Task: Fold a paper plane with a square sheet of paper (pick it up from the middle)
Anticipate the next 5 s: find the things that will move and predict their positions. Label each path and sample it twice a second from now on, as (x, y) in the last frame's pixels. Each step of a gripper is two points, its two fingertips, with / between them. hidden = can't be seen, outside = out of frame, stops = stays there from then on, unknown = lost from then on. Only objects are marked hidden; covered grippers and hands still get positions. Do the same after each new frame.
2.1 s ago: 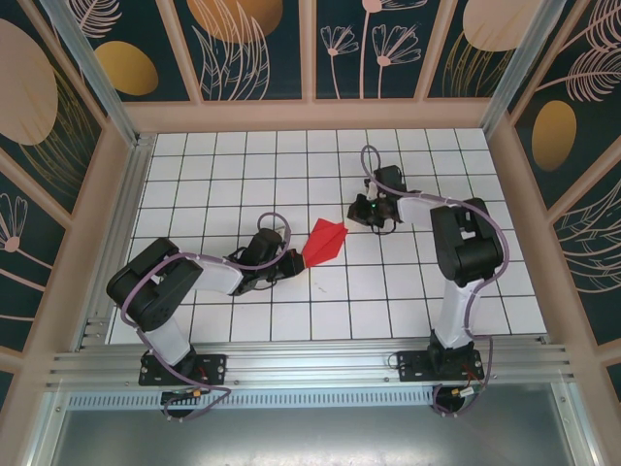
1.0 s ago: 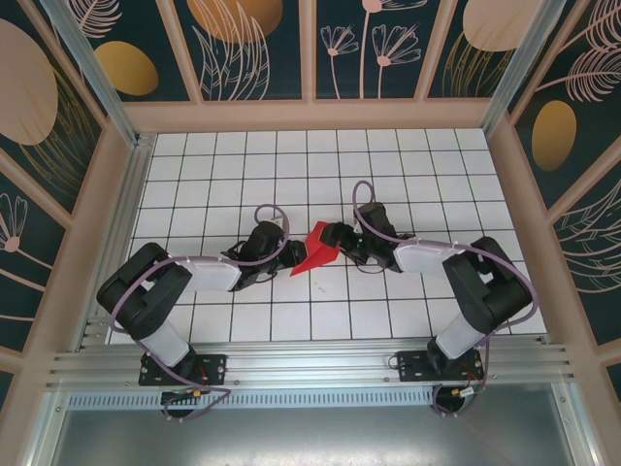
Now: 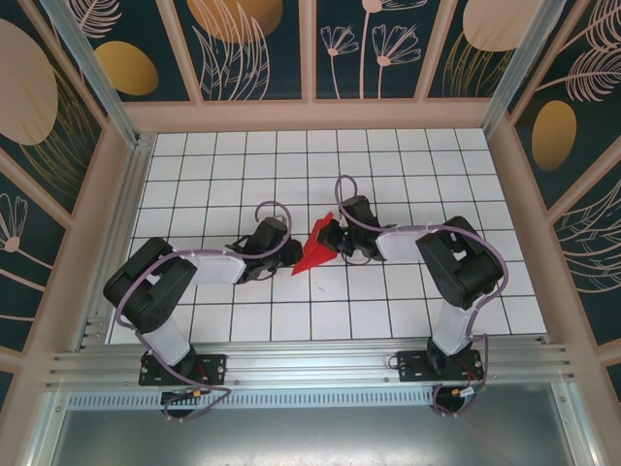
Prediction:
red folded paper: (317, 244) (347, 226) (351, 220) (313, 231) (319, 234) (332, 244) (331, 244) (327, 239) (312, 219) (299, 214) (294, 216)
robot's left gripper: (292, 252)/(299, 250) (248, 212)/(270, 204) (216, 191)/(239, 177) (207, 188)/(230, 172) (204, 192)/(228, 176) (218, 218)/(241, 202) (227, 228)/(248, 213) (235, 234)/(254, 220) (270, 239)/(283, 229) (284, 233)/(291, 226) (288, 224)/(289, 223)
robot's right gripper: (318, 239)/(319, 239) (345, 215)/(346, 215) (355, 214)/(355, 214) (335, 239)/(337, 238) (305, 249)/(315, 242) (315, 218)/(334, 214) (324, 220)/(338, 217) (322, 219)/(323, 219) (315, 193)/(316, 193) (305, 188)/(305, 189) (302, 188)/(302, 190)

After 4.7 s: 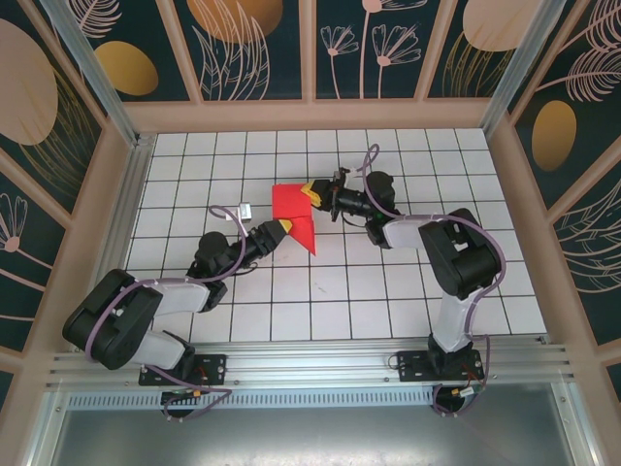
red folded paper: (294, 213) (294, 218) (295, 228) (297, 241) stops
robot's left gripper: (287, 227)/(290, 224) (288, 224)/(289, 224) (292, 247)/(292, 246) (291, 251)/(292, 251) (291, 253)/(291, 252) (290, 253)/(294, 250) (291, 248)/(294, 247) (289, 249)/(292, 247) (291, 248)/(296, 244) (295, 242)/(301, 238) (293, 242)/(298, 238)
robot's right gripper: (303, 189)/(303, 190) (305, 188)/(306, 202) (321, 207)/(330, 213) (305, 249)/(307, 250) (305, 253)/(306, 253) (307, 254)/(308, 254) (304, 254)/(308, 254) stops

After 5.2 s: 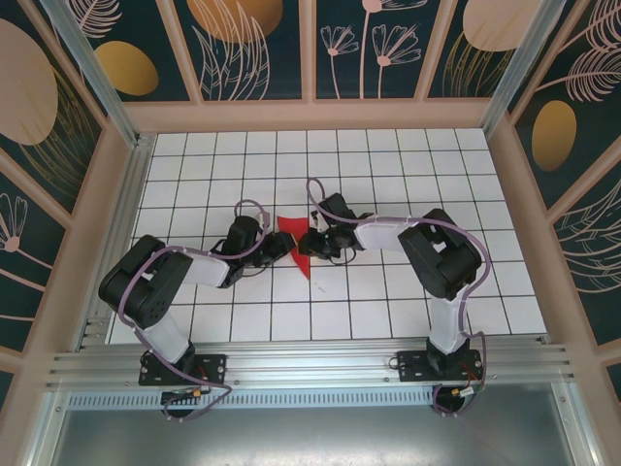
robot's left gripper: (290, 245)/(295, 242) (287, 247)/(287, 247) (285, 243)/(286, 243) (285, 243)/(287, 243) (284, 242)/(291, 240) (288, 239)/(290, 238) (288, 250)/(295, 247) (291, 258)/(295, 257) (290, 259)/(292, 259) stops
robot's right gripper: (301, 252)/(308, 254) (301, 251)/(307, 253) (300, 240)/(304, 241) (301, 245)/(305, 246) (302, 245)/(304, 245) (301, 245)/(303, 246) (301, 245)/(303, 245) (300, 244)/(301, 245) (300, 244)/(301, 245) (304, 229)/(311, 233) (297, 215)/(309, 224)

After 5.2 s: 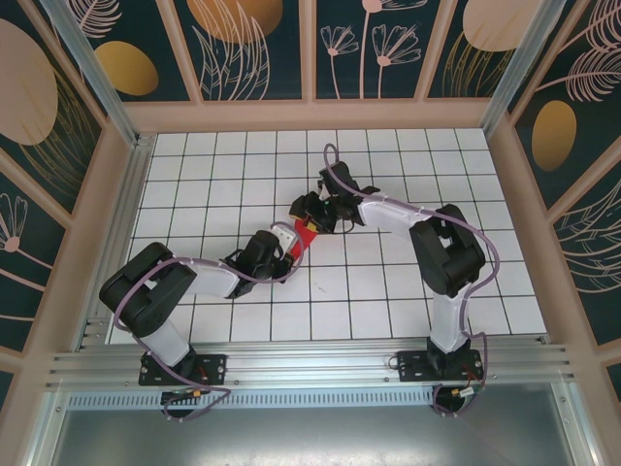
robot's left gripper: (290, 256)/(290, 257) (288, 255)/(289, 255) (287, 254)/(288, 254) (286, 253)/(286, 253) (276, 249)/(293, 255) (283, 255)/(295, 253) (290, 260)/(298, 256) (287, 263)/(296, 260) (288, 251)/(298, 247) (289, 251)/(300, 249) (292, 257)/(298, 257)
robot's right gripper: (292, 215)/(304, 225) (290, 222)/(300, 228) (290, 224)/(299, 229) (293, 227)/(295, 228) (302, 234)/(302, 234) (306, 231)/(306, 231) (306, 229)/(306, 230) (306, 229)/(306, 229) (309, 234)/(309, 234) stops

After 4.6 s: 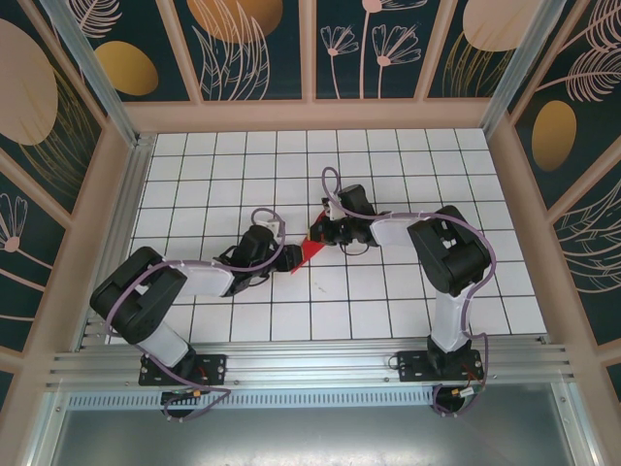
robot's left gripper: (290, 253)/(301, 252) (293, 257)/(298, 257) (294, 257)/(300, 258) (297, 258)/(298, 259) (291, 257)/(302, 261) (292, 248)/(304, 248) (298, 260)/(307, 262) (300, 261)/(305, 262) (301, 262)/(303, 262) (296, 258)/(298, 259) (295, 257)/(297, 258)
robot's right gripper: (309, 236)/(310, 236) (309, 236)/(309, 236) (308, 233)/(308, 233) (310, 232)/(310, 232) (313, 231)/(314, 231) (321, 243)/(321, 243) (319, 237)/(319, 237) (319, 236)/(319, 236) (319, 236)/(320, 236) (319, 237)/(320, 238) (322, 241)/(324, 241)

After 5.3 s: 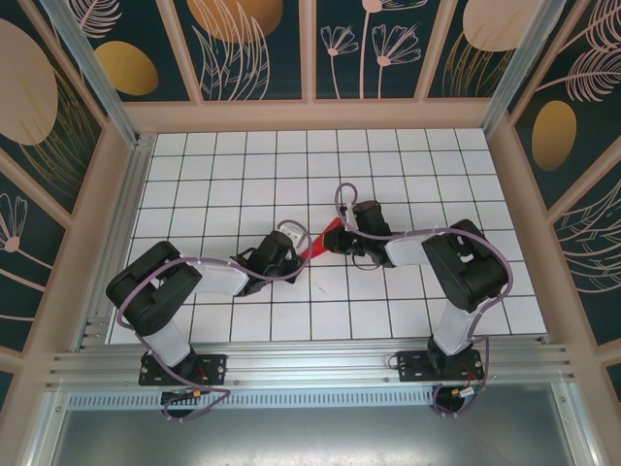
robot's left gripper: (293, 257)/(300, 260) (295, 254)/(309, 261) (301, 241)/(312, 242) (305, 254)/(309, 254) (302, 255)/(308, 254) (306, 251)/(311, 251) (308, 257)/(311, 256) (308, 259)/(311, 258) (310, 260)/(315, 259) (312, 260)/(317, 259) (316, 257)/(321, 256)

